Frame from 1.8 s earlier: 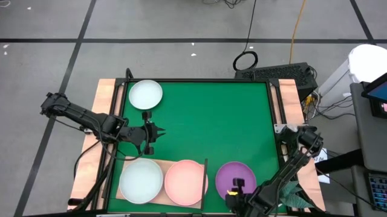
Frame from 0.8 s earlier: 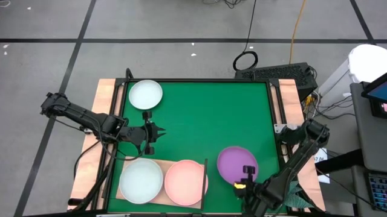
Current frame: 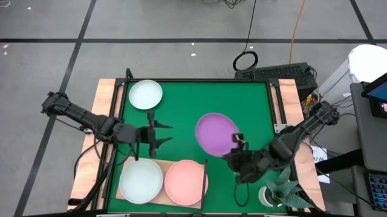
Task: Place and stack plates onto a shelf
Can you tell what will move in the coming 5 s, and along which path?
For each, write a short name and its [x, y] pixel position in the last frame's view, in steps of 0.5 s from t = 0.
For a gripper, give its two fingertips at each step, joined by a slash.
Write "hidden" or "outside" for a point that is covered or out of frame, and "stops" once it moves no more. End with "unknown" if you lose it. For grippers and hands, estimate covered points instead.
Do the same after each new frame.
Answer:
purple plate: [218, 135] [201, 140] [197, 145] [189, 150] [182, 155] [171, 164] [154, 178] [143, 184] [142, 181] [141, 179] [142, 178]
robot's left gripper: [173, 128]/[173, 137] [180, 139]/[178, 151] [182, 150]/[179, 156] [180, 157]/[179, 158] [176, 163]/[176, 163] [153, 188]/[153, 189] [135, 205]/[134, 206] [132, 205]/[132, 205] [131, 200]/[131, 201] [133, 196]/[132, 201] [136, 194]/[135, 199]
robot's right gripper: [222, 156]/[222, 156] [210, 161]/[210, 161] [208, 165]/[208, 165] [208, 163]/[207, 163] [199, 165]/[197, 157] [207, 173]/[204, 162] stops

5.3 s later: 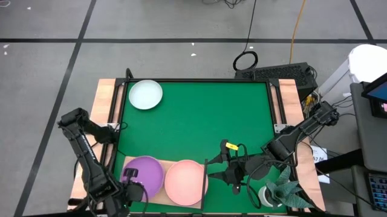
white plate: [146, 95] [146, 95] [146, 95] [146, 95] [146, 95] [146, 95] [146, 95] [154, 103] [162, 112] [169, 124] [174, 144]
robot's left gripper: [137, 194]/[136, 199] [152, 154]/[151, 158] [158, 119]/[159, 123] [151, 107]/[153, 110] [149, 106]/[152, 110] [149, 105]/[152, 110] [147, 108]/[149, 110] [149, 111]/[149, 112] [153, 120]/[153, 120] [158, 139]/[158, 140] [157, 152]/[156, 152]
robot's right gripper: [208, 175]/[206, 164] [209, 168]/[207, 158] [216, 163]/[215, 153] [220, 165]/[219, 155] [220, 164]/[218, 154] [217, 161]/[216, 151] [216, 161]/[215, 150] [216, 161]/[215, 150] [216, 161]/[215, 150] [214, 162]/[213, 151] [206, 170]/[204, 160]

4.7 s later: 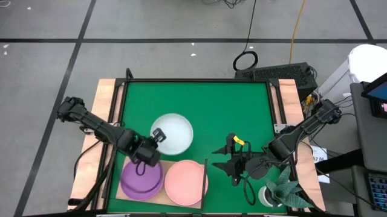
white plate: [172, 134] [175, 149] [178, 164] [179, 176] [181, 185] [187, 182] stops
robot's left gripper: [157, 145]/[157, 146] [157, 155]/[156, 155] [161, 166]/[160, 166] [155, 180]/[154, 180] [161, 186]/[160, 186] [167, 187]/[166, 188] [168, 188]/[166, 189] [167, 188]/[162, 192] [165, 172]/[162, 177] [164, 144]/[164, 144] [164, 129]/[164, 129]
robot's right gripper: [212, 163]/[211, 153] [202, 171]/[199, 162] [201, 169]/[198, 164] [205, 173]/[203, 168] [207, 173]/[205, 169] [207, 172]/[205, 168] [207, 172]/[205, 168] [207, 172]/[205, 168] [207, 167]/[205, 164] [215, 157]/[215, 157] [230, 139]/[230, 139]

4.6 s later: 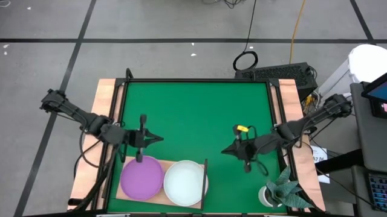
robot's left gripper: [164, 140]/[164, 140] [163, 126]/[163, 126] [156, 122]/[157, 122] [153, 124]/[153, 124] [153, 126]/[153, 126] [152, 127]/[152, 127] [152, 127]/[152, 127] [152, 127]/[152, 127] [152, 127]/[152, 127] [152, 128]/[152, 129] [152, 125]/[152, 125]
robot's right gripper: [220, 153]/[220, 153] [232, 138]/[232, 138] [231, 133]/[231, 133] [233, 131]/[233, 131] [235, 129]/[235, 129] [238, 126]/[238, 126] [241, 123]/[241, 123] [242, 126]/[242, 126] stops

